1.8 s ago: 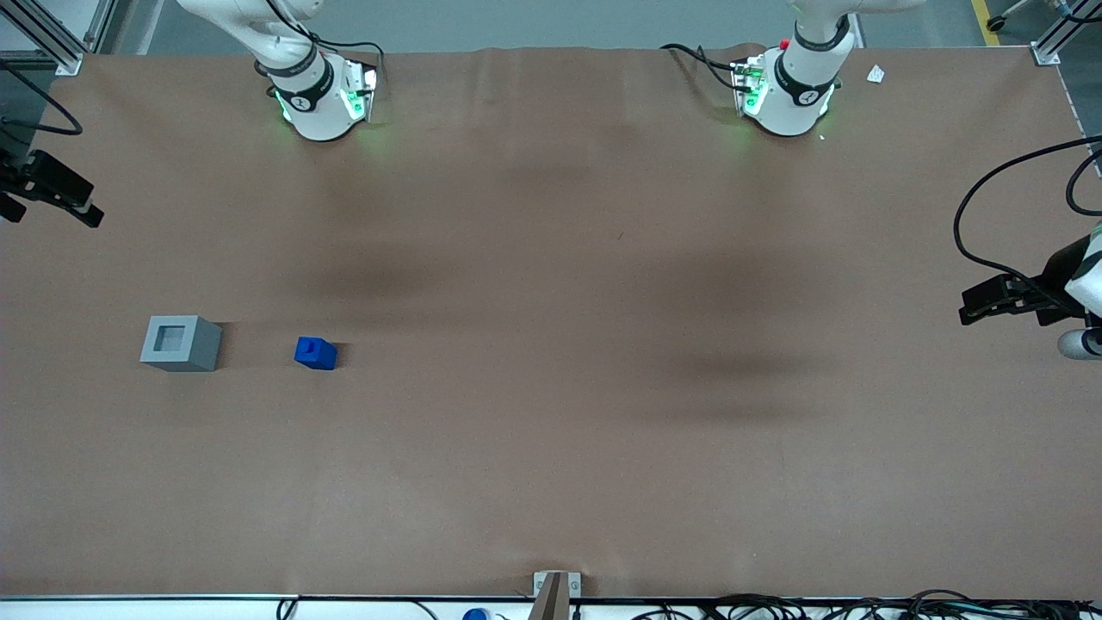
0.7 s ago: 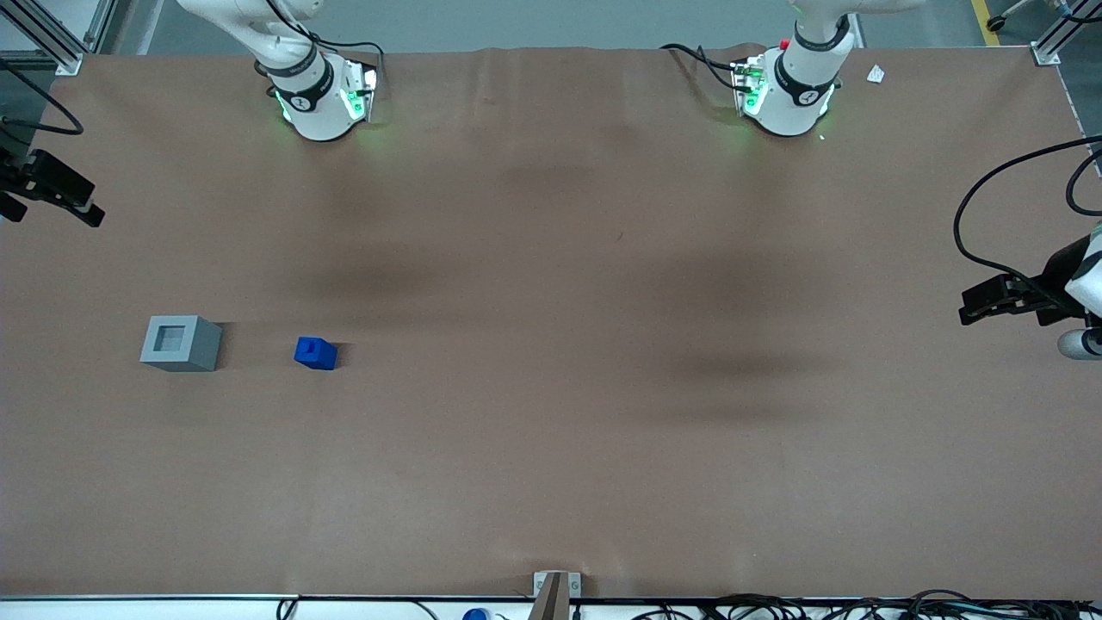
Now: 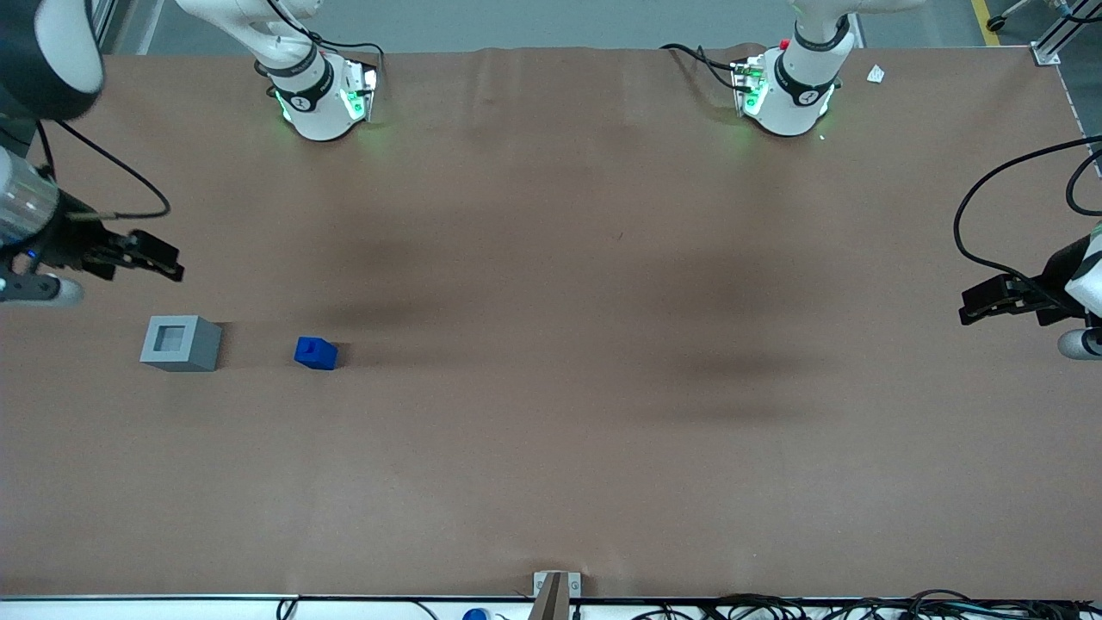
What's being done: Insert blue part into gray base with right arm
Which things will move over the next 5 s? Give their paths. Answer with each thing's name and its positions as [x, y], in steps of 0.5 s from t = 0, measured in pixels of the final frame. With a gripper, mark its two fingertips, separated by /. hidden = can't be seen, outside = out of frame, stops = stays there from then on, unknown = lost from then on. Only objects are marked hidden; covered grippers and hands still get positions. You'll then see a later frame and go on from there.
blue part: [315, 353] [315, 353] [315, 353] [315, 353] [316, 354] [315, 355] [306, 356] [298, 356] [266, 352] [206, 344] [167, 335]
gripper: [114, 272]/[177, 273] [189, 319]/[243, 318] [240, 343]/[288, 342] [270, 353]/[316, 353] [282, 355]/[325, 356] [287, 355]/[324, 356] [296, 355]/[320, 356] [294, 356]/[317, 357] [249, 352]/[274, 355] [182, 344]/[207, 347] [144, 336]/[169, 338]

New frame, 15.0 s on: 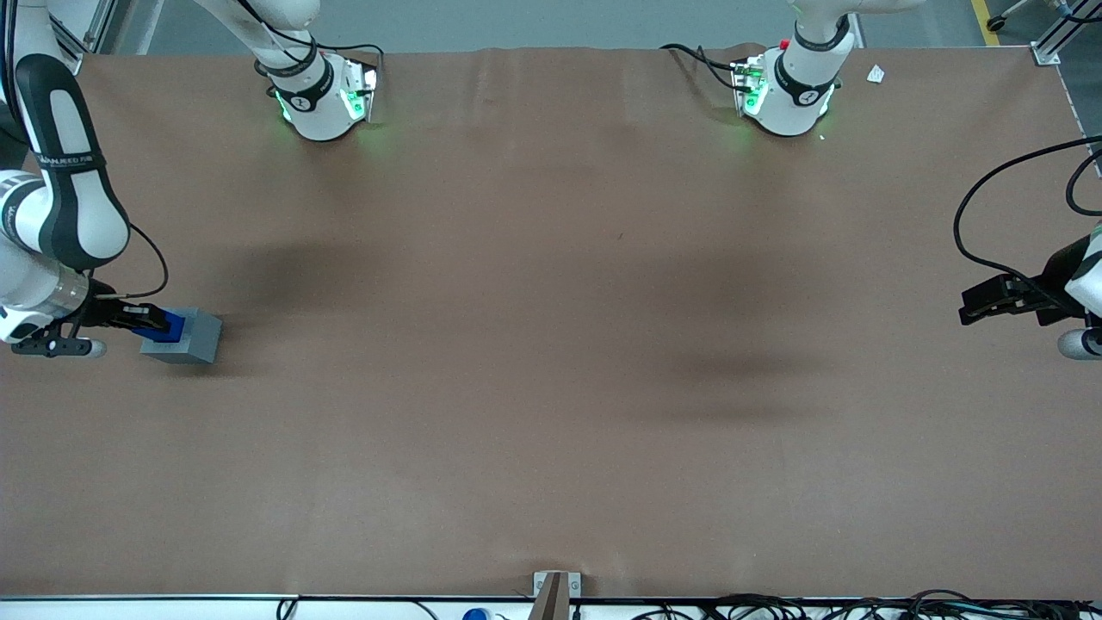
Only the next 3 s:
gripper: [143, 328]/[167, 328] [136, 330]/[169, 330] [104, 335]/[154, 334] [123, 322]/[177, 323] [109, 272]/[170, 272] [48, 220]/[117, 219] [23, 201]/[95, 200]

